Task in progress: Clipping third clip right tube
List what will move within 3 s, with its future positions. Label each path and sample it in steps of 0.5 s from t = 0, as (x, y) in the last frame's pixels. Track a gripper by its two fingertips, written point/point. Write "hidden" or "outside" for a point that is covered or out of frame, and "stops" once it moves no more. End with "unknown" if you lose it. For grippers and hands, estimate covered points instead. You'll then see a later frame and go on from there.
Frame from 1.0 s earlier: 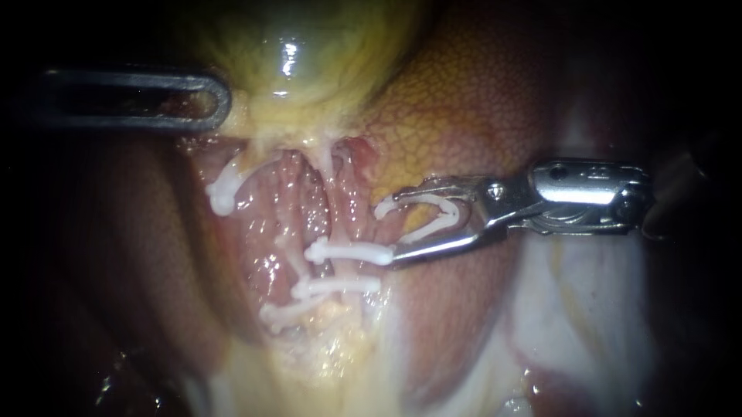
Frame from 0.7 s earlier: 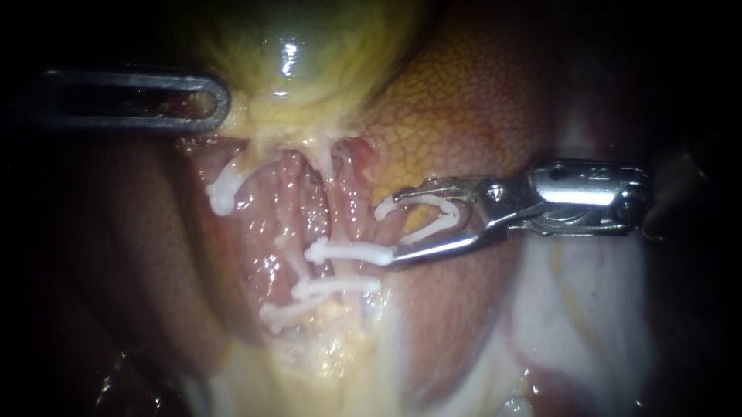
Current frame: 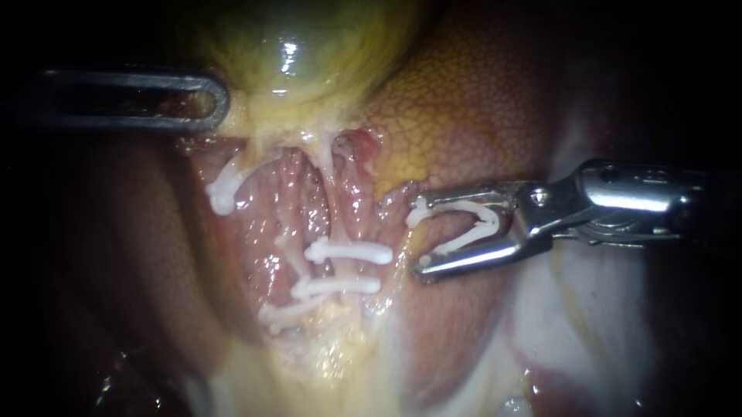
white surgical clip: (456, 225) (435, 206) (387, 188) (355, 182) (344, 179) (339, 177) (333, 175)
right gripper: (413, 205)/(417, 271) (391, 188)/(387, 250) (347, 167)/(339, 222) (311, 166)/(314, 216) (298, 165)/(304, 212) (291, 164)/(298, 209) (283, 162)/(291, 207)

